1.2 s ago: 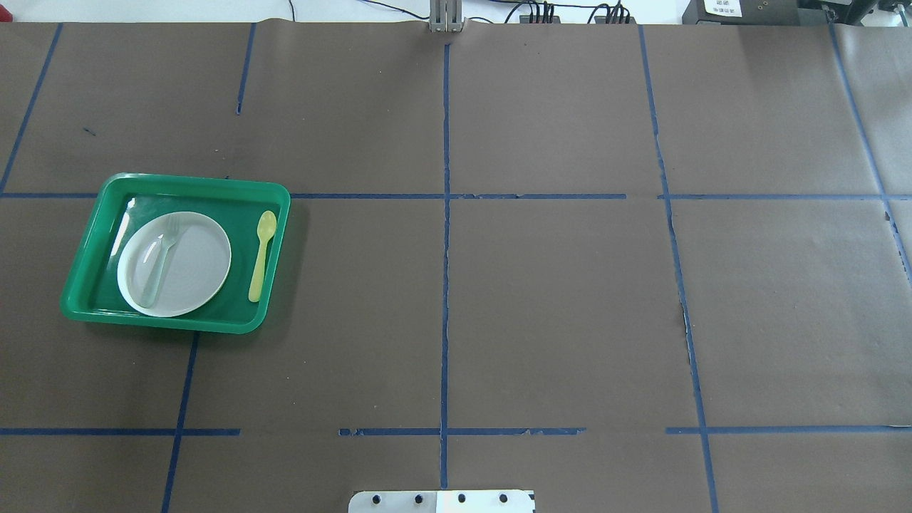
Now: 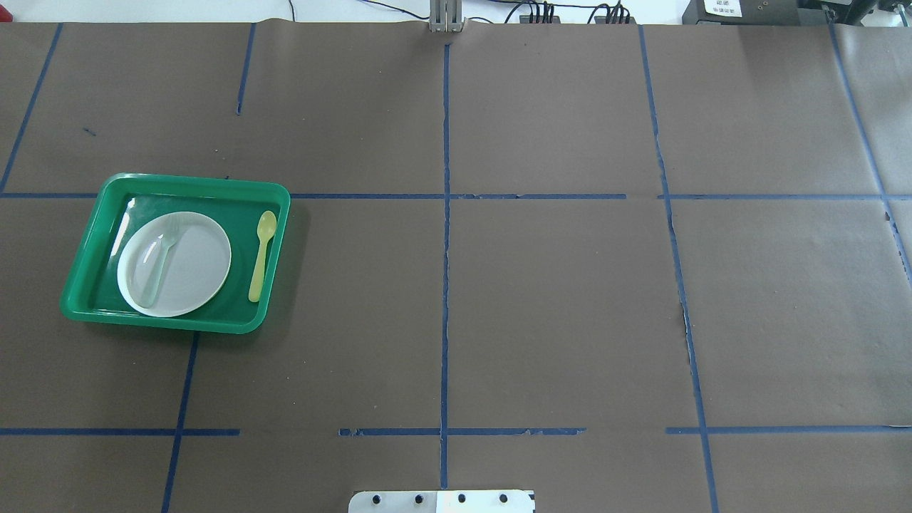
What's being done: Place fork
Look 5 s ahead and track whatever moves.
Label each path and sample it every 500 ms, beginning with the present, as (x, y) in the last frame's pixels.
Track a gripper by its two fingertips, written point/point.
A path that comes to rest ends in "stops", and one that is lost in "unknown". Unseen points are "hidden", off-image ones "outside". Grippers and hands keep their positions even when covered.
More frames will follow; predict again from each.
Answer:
pale translucent plastic fork: (160, 265) (160, 265) (160, 265) (160, 265) (160, 265) (160, 265) (160, 265) (158, 264) (156, 262) (151, 260) (134, 255)
robot's left gripper: outside (27, 218)/(82, 216) (95, 240)/(145, 241) (132, 242)/(183, 246) (141, 251)/(191, 254) (150, 254)/(187, 256) (152, 256)/(184, 258) (154, 259)/(179, 260) (163, 259)/(171, 260) (149, 255)/(157, 255) (117, 243)/(126, 243)

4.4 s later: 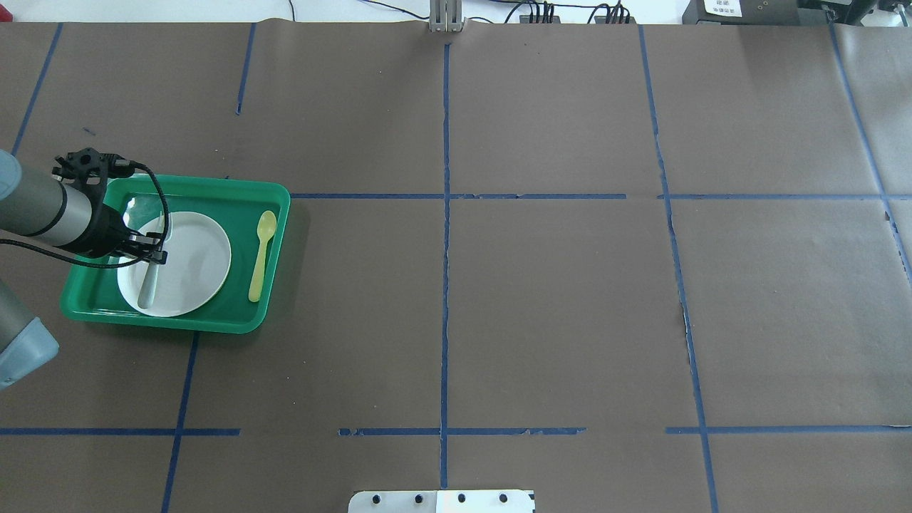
pale translucent plastic fork: (154, 261) (137, 256) (121, 250) stops
robot's left gripper: (155, 256)/(163, 257) (120, 243)/(128, 243) (114, 243)/(122, 243) (107, 247)/(115, 248) (104, 249)/(113, 249) (68, 215)/(117, 216) outside/(49, 171) outside outside outside outside

